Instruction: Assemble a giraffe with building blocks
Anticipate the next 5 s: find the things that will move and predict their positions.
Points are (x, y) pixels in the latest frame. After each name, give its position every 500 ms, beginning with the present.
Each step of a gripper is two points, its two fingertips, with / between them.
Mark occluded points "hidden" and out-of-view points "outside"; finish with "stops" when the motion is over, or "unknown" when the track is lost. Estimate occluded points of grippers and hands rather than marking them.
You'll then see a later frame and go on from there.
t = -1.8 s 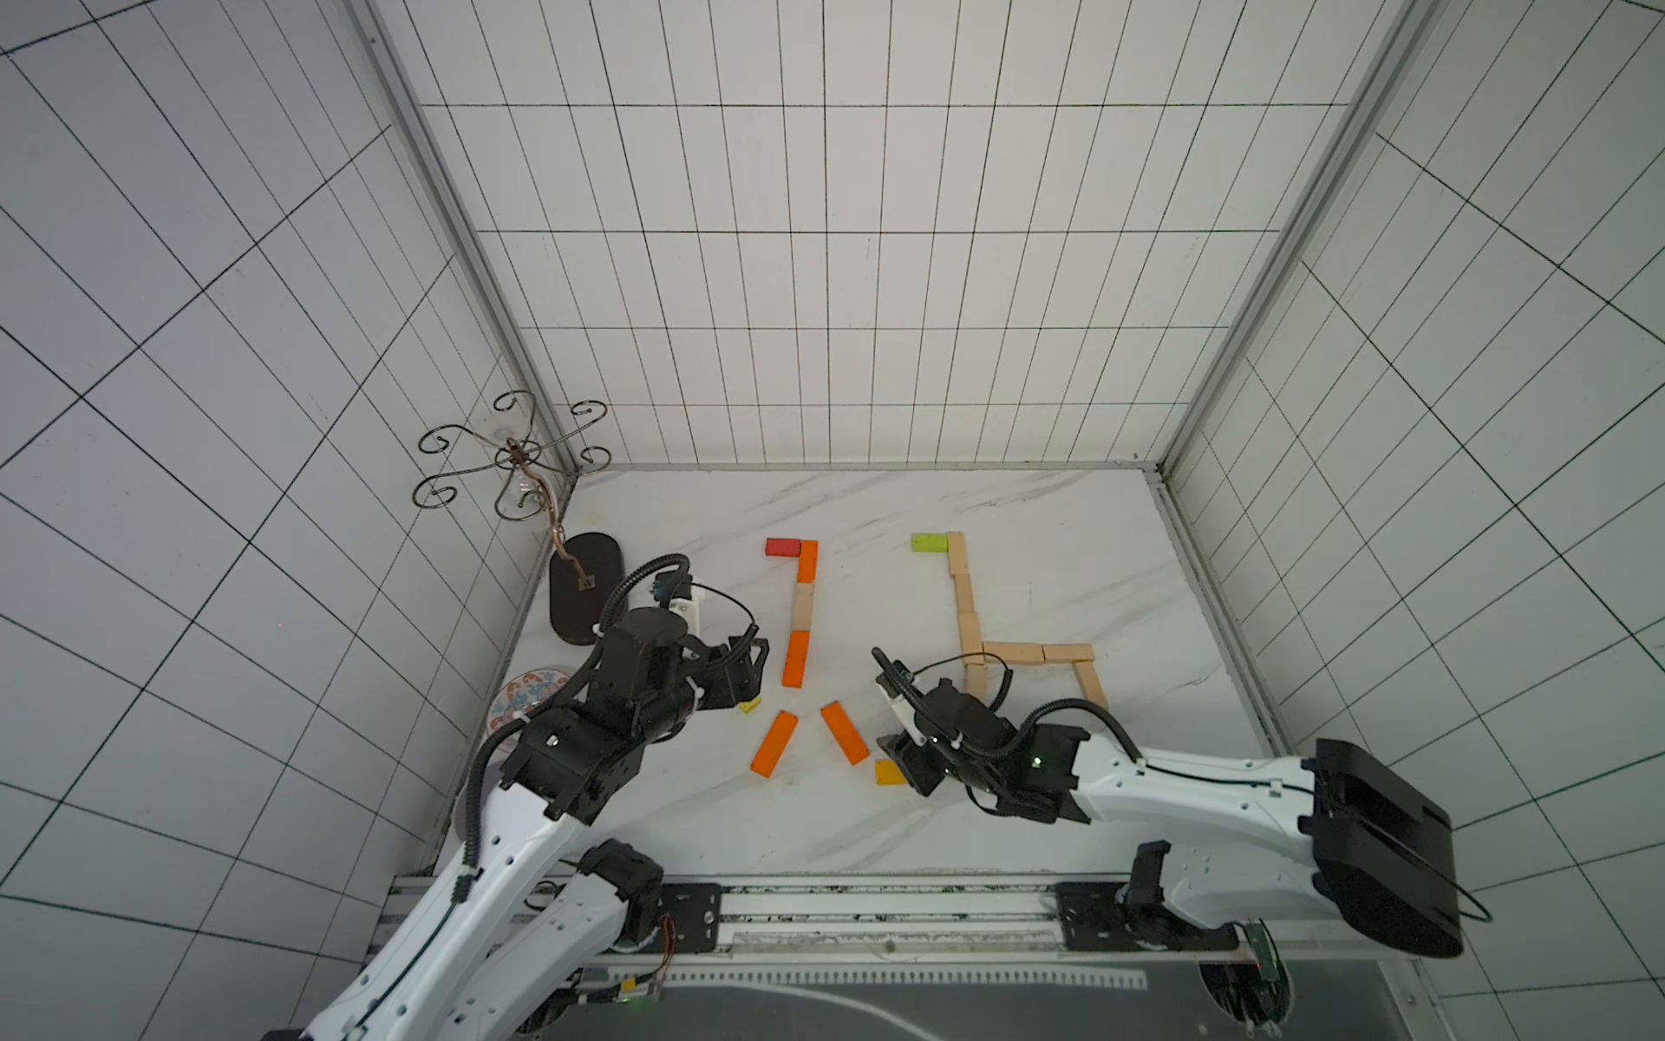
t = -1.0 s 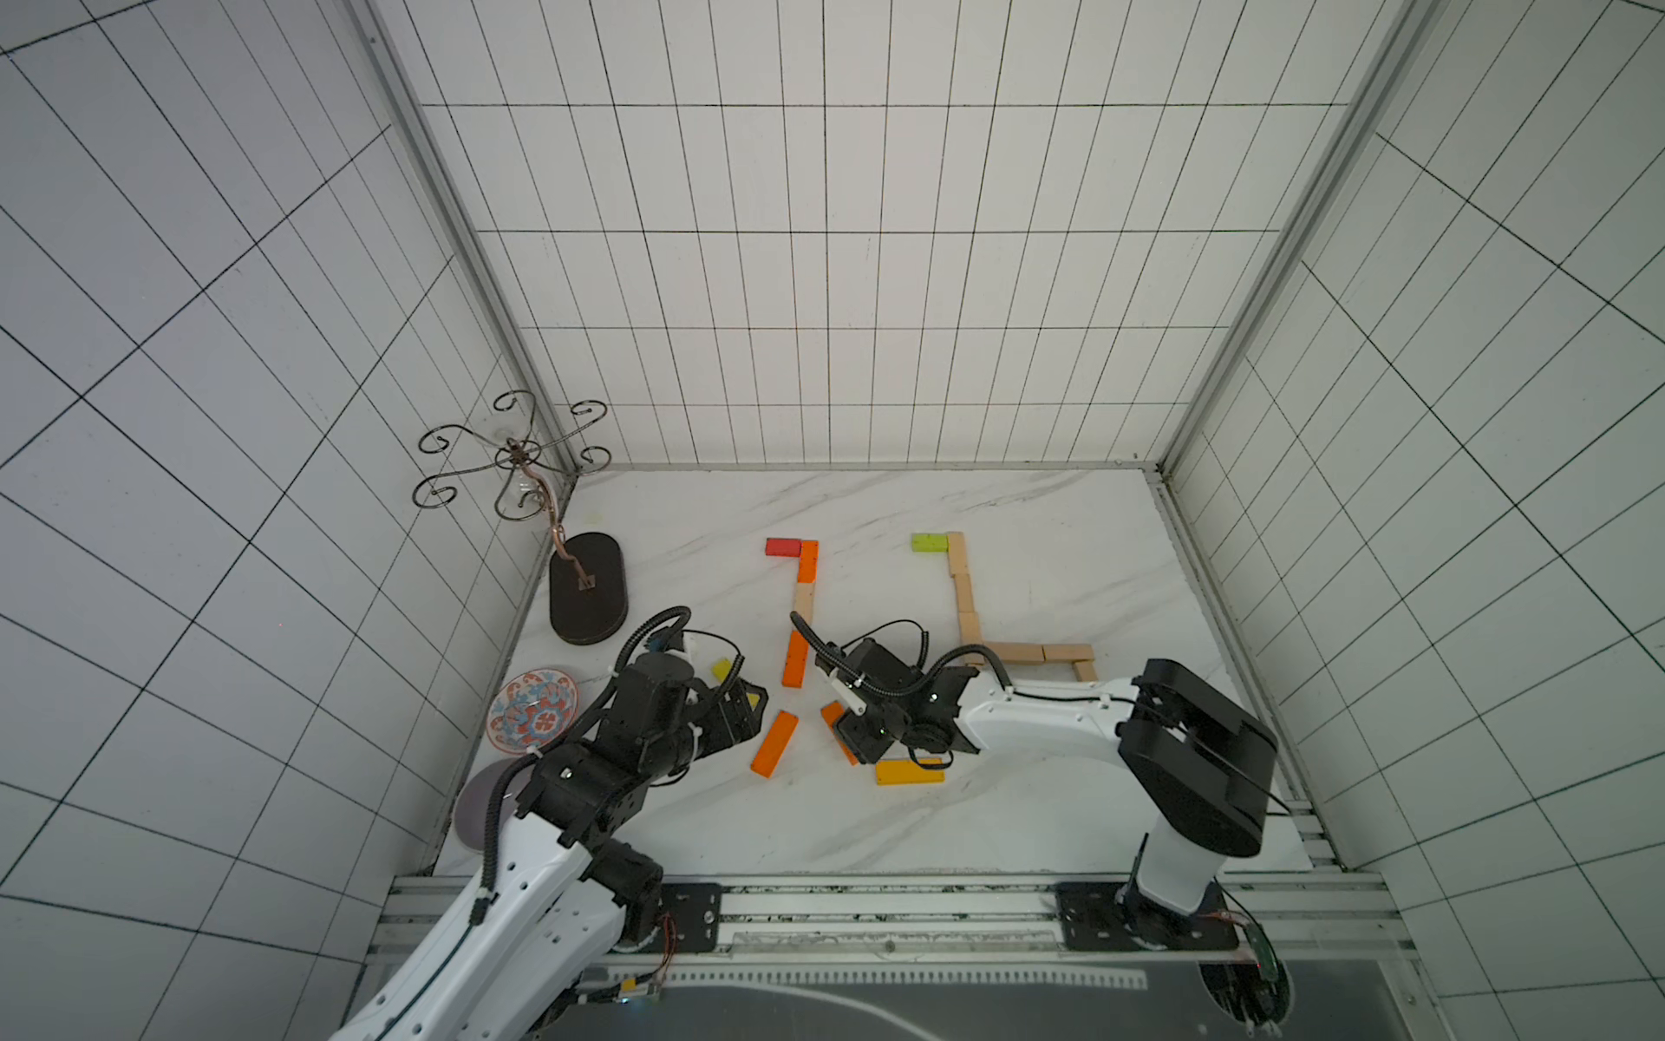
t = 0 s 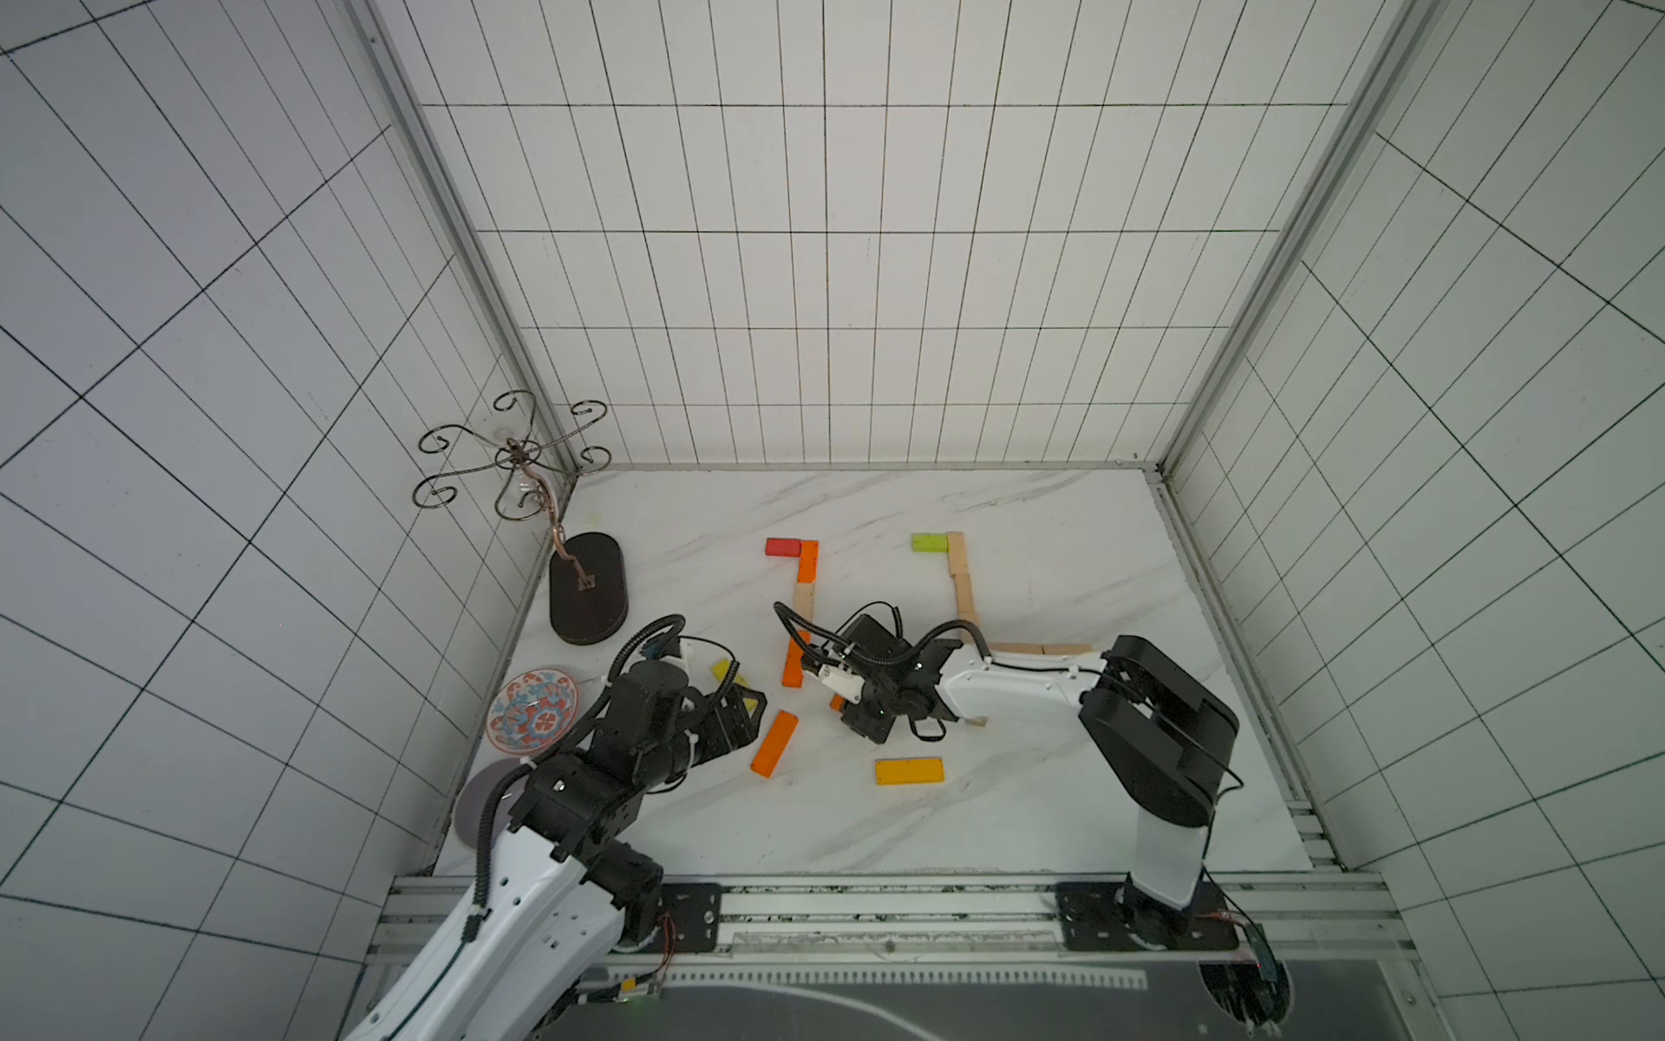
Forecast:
orange block: (856, 716) (834, 698) (820, 684) (824, 682) stops
right gripper: (848, 726)/(869, 708) (837, 712)/(852, 691) (827, 699)/(838, 675) (827, 695)/(835, 672) stops

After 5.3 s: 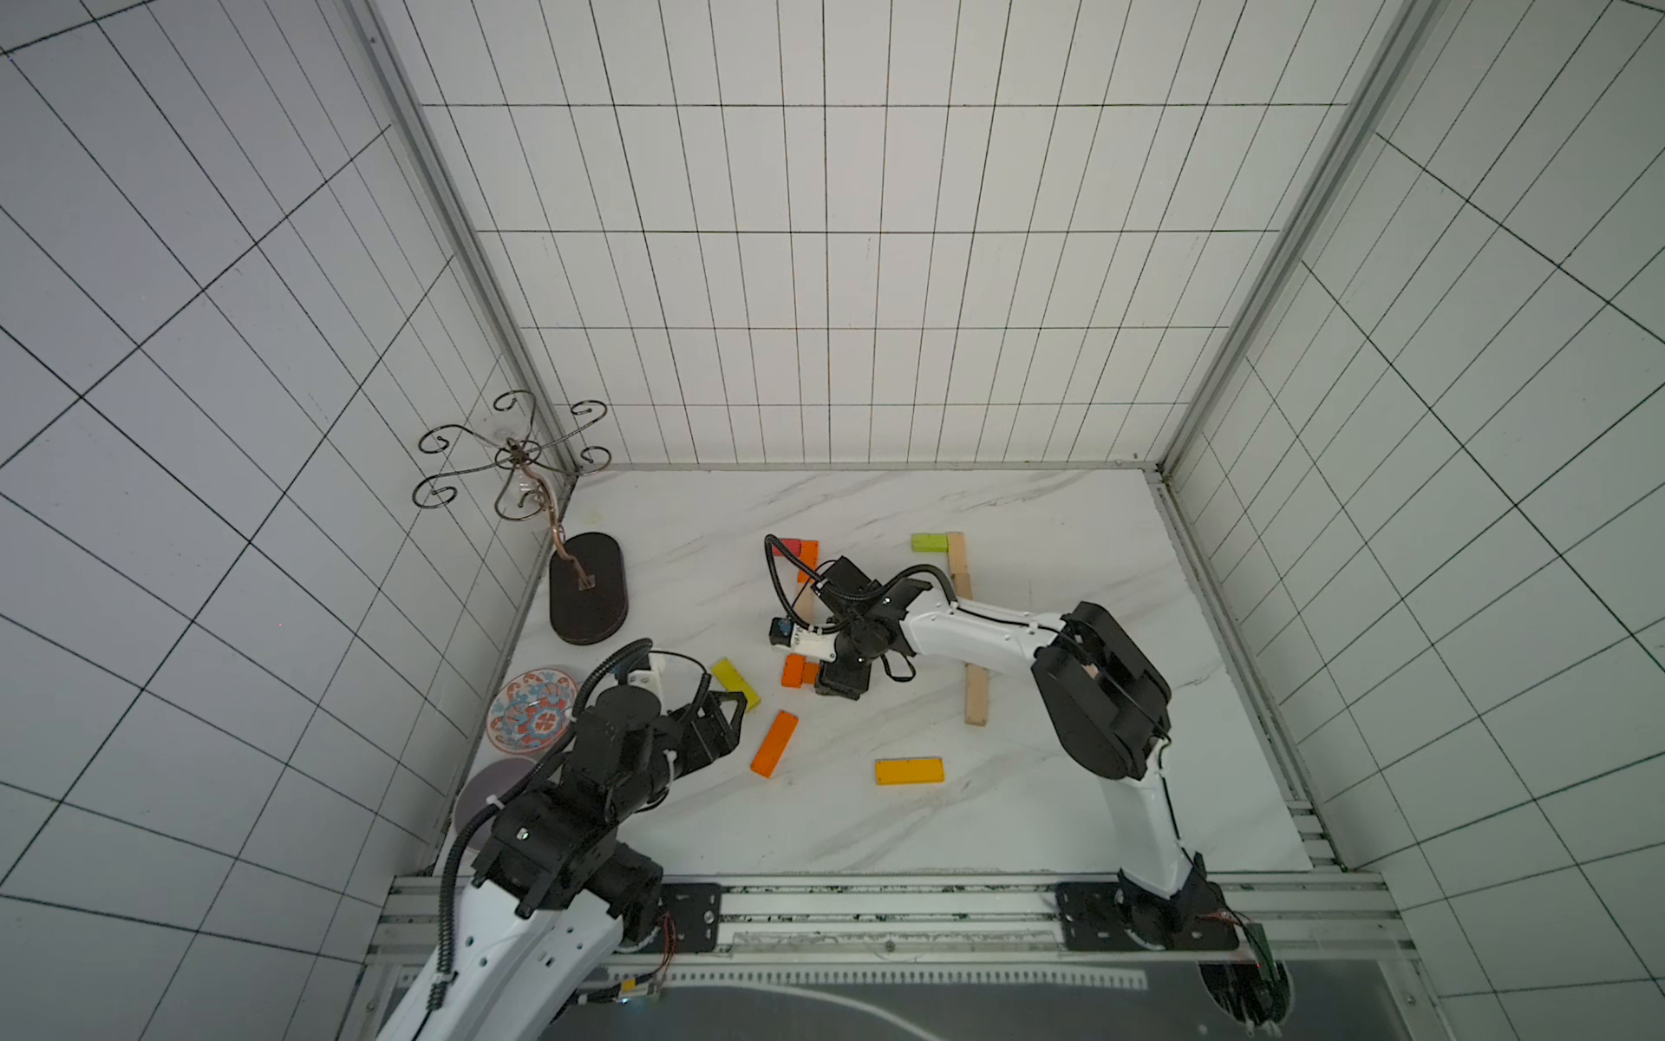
amber block: (908, 770) (908, 770) (908, 770) (908, 770) (912, 761) (918, 748) (905, 701) (897, 684) stops
left gripper: (726, 692)/(747, 703) (723, 692)/(744, 703) (739, 692)/(759, 705) (748, 694)/(769, 705) stops
right gripper: (827, 692)/(835, 658) (864, 690)/(871, 653) (909, 756)/(915, 723) (916, 782)/(920, 750) (917, 775)/(921, 746) (918, 761)/(923, 735) (904, 714)/(911, 690) (897, 697)/(901, 674) stops

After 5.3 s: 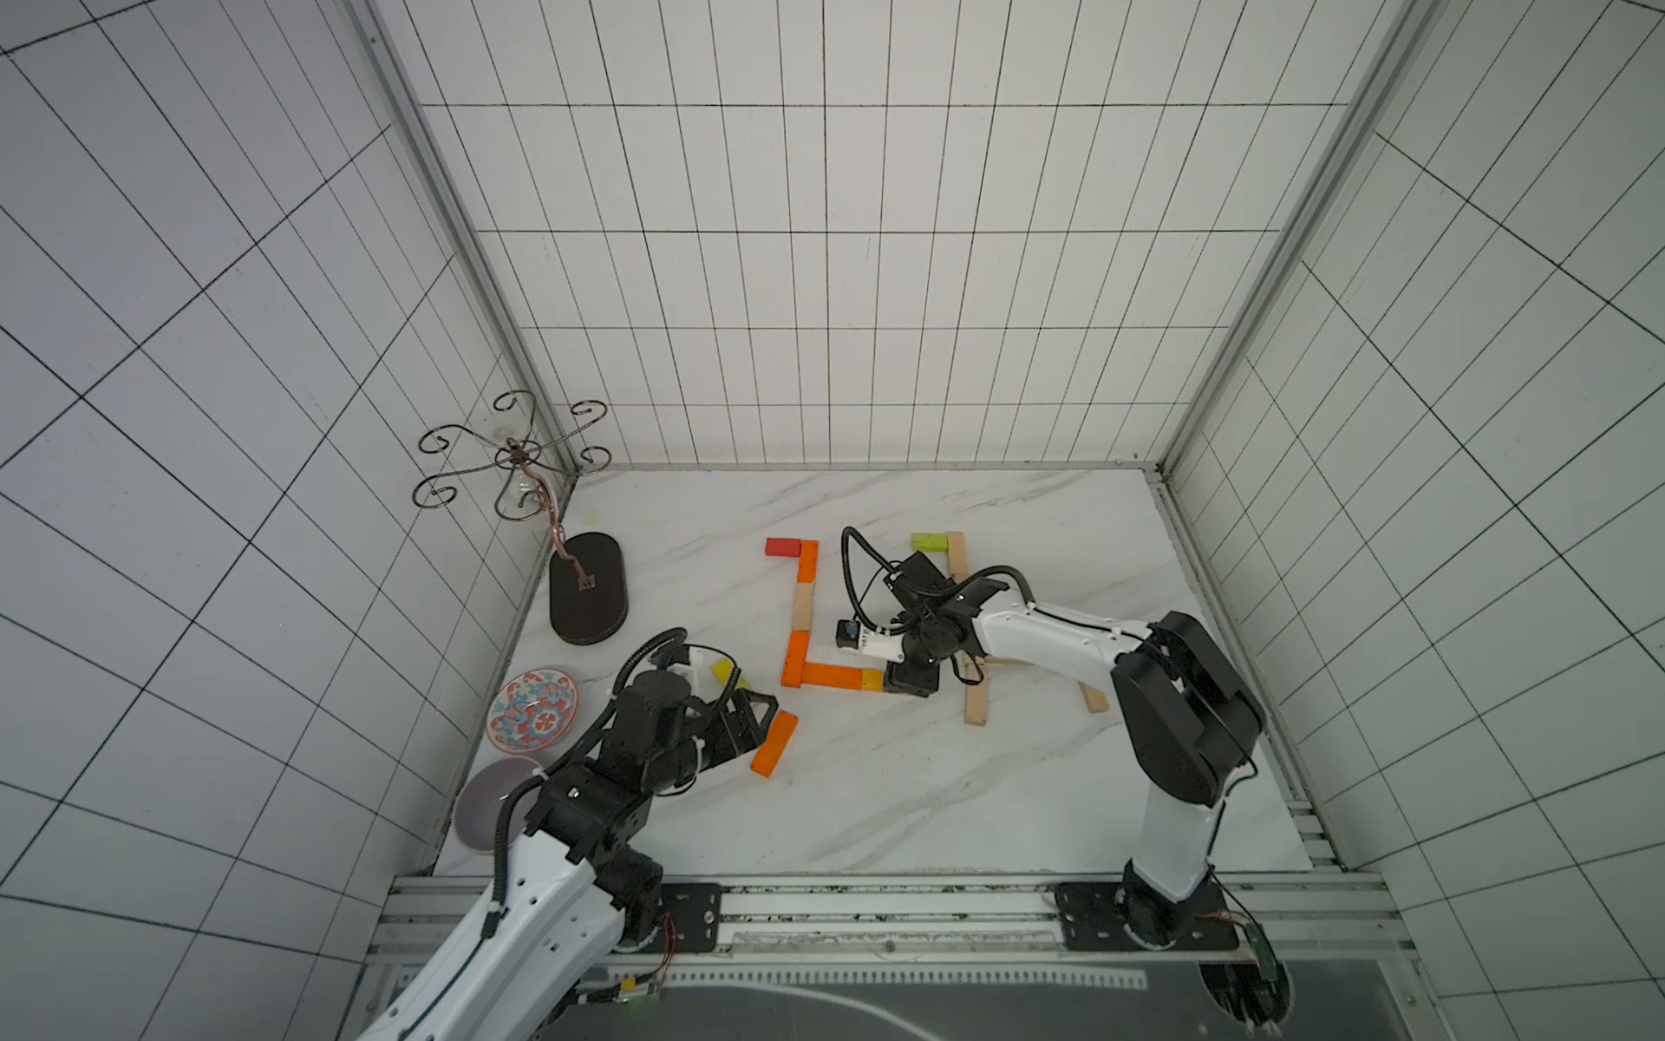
left gripper: (757, 692)/(778, 703) (757, 708)/(783, 721) (754, 744)/(796, 752) (757, 740)/(790, 748) (757, 737)/(788, 744) (760, 726)/(791, 731) (765, 718)/(796, 723) (765, 716)/(797, 722) (764, 711)/(799, 718) (752, 673)/(793, 680) (712, 663)/(755, 650)
right gripper: (892, 695)/(895, 664) (866, 692)/(887, 666) (890, 739)/(911, 700) stops

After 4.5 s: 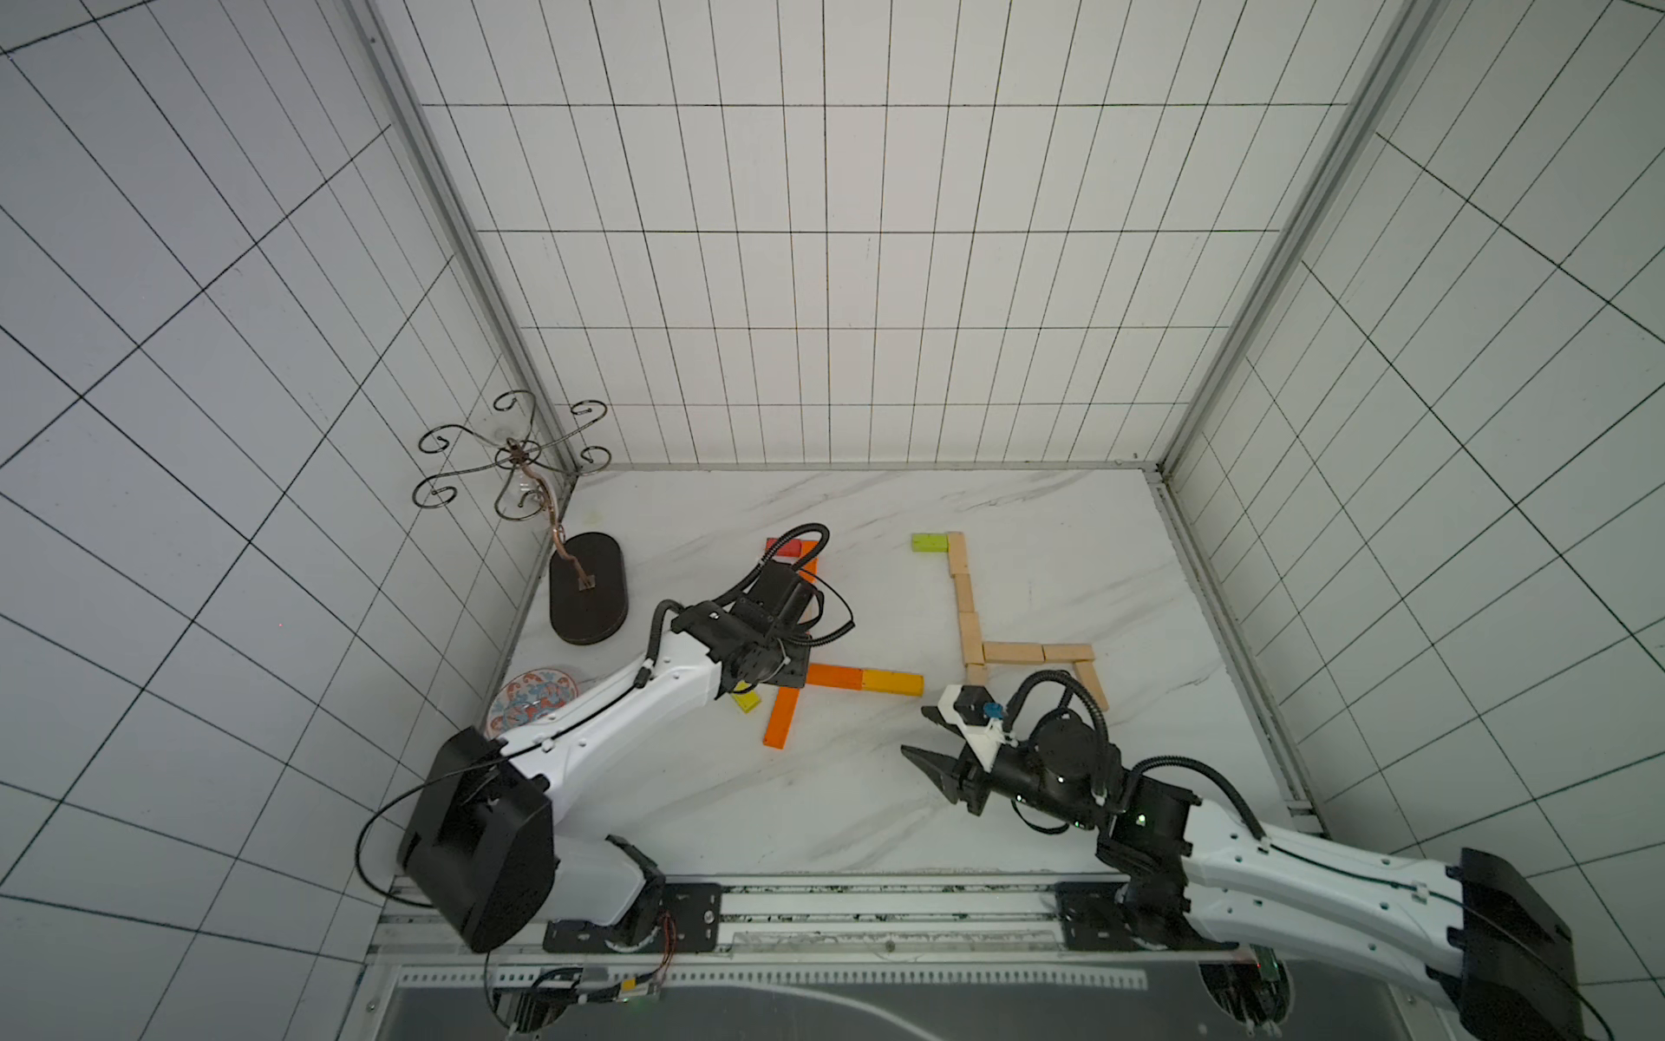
yellow block: (736, 684) (736, 684) (736, 684) (734, 689) (736, 704) (748, 683) (856, 740) (905, 756) (905, 765) (905, 763) (903, 745)
left gripper: (754, 674)/(796, 682) (713, 661)/(754, 648) (704, 691)/(757, 671) (716, 699)/(750, 689) (720, 712)/(752, 707) (733, 694)/(764, 691) (841, 748)/(872, 753) (889, 764)/(921, 769) (890, 763)/(921, 768) (889, 763)/(921, 765) (887, 745)/(918, 748)
right gripper: (900, 747)/(921, 708) (898, 750)/(918, 710) (895, 752)/(916, 713) (895, 752)/(916, 713) (895, 752)/(916, 713) (895, 752)/(916, 713) (956, 704)/(986, 679) (1013, 695)/(1049, 689) stops

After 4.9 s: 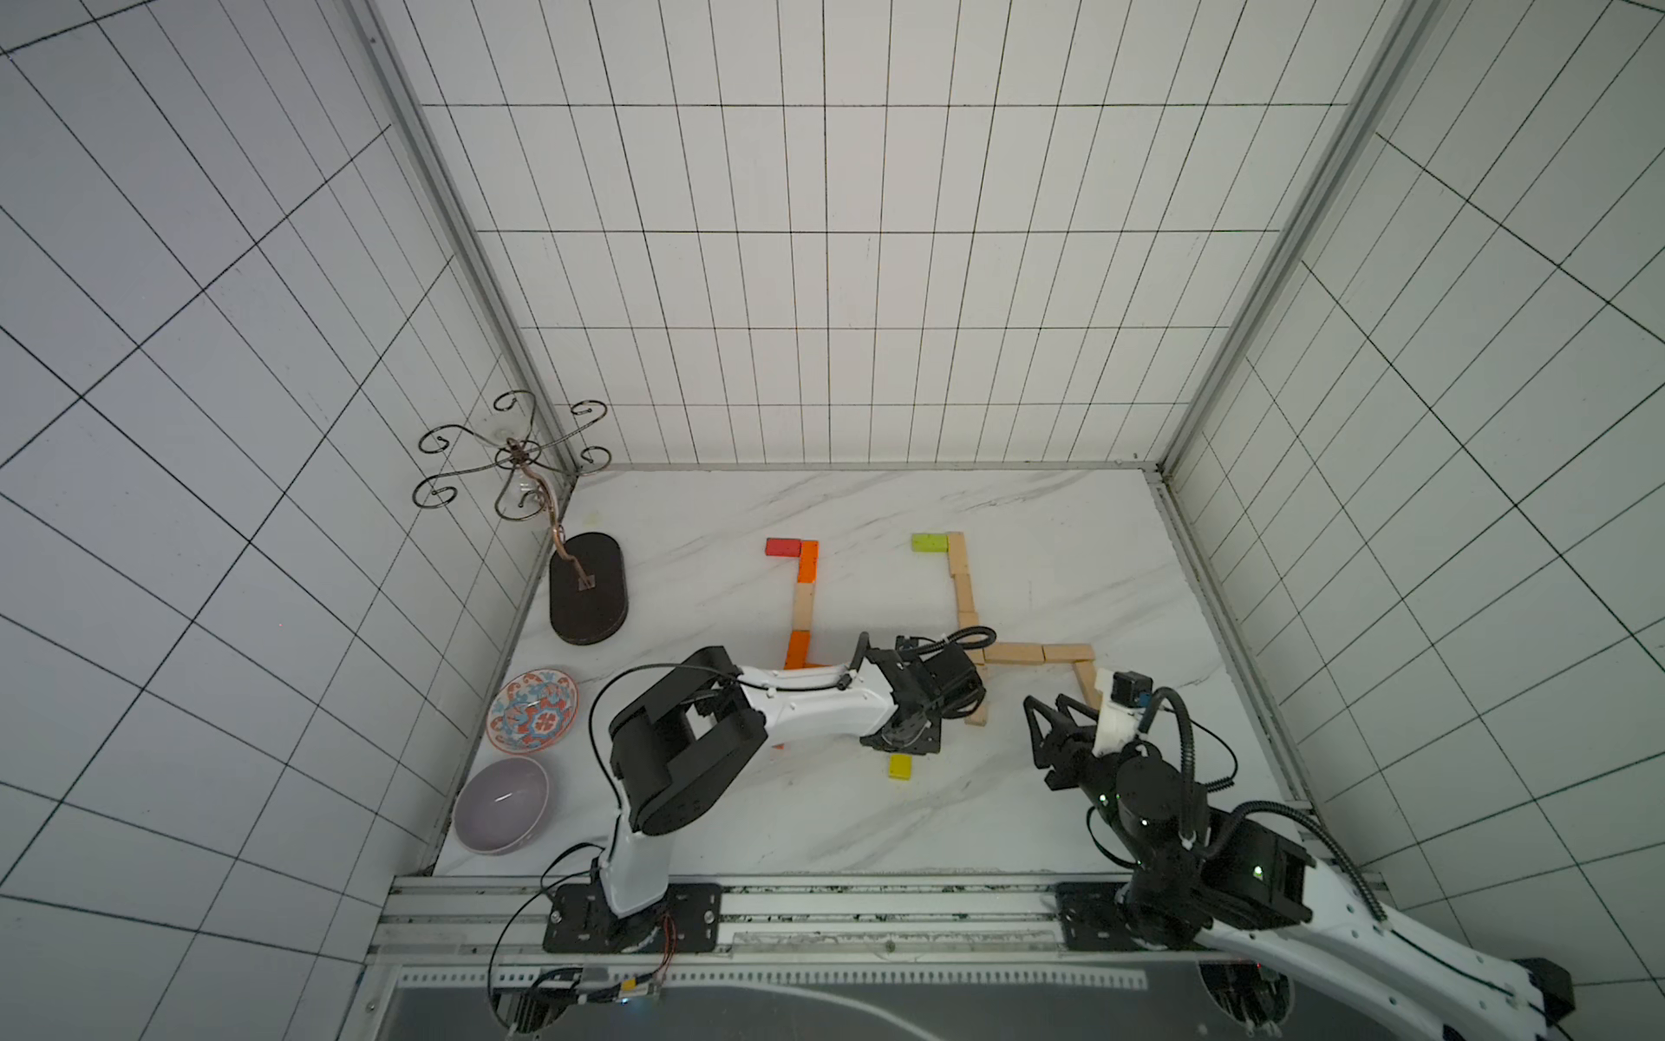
left gripper: (887, 747)/(918, 750) (887, 734)/(918, 737) (887, 727)/(918, 729) (887, 726)/(918, 729) (878, 728)/(923, 731) (794, 650)/(830, 662) (697, 578)/(723, 599) (647, 585)/(688, 611) (582, 616)/(652, 597) stops
right gripper: (1025, 697)/(1059, 695) (1025, 695)/(1061, 695) (1027, 695)/(1061, 695) (1028, 695)/(1061, 695) (1028, 695)/(1061, 695) (1015, 681)/(1048, 679) (1012, 656)/(1041, 651) (1082, 595)/(1118, 599) (1121, 575)/(1174, 564) (1108, 585)/(1162, 584) (1094, 591)/(1150, 591)

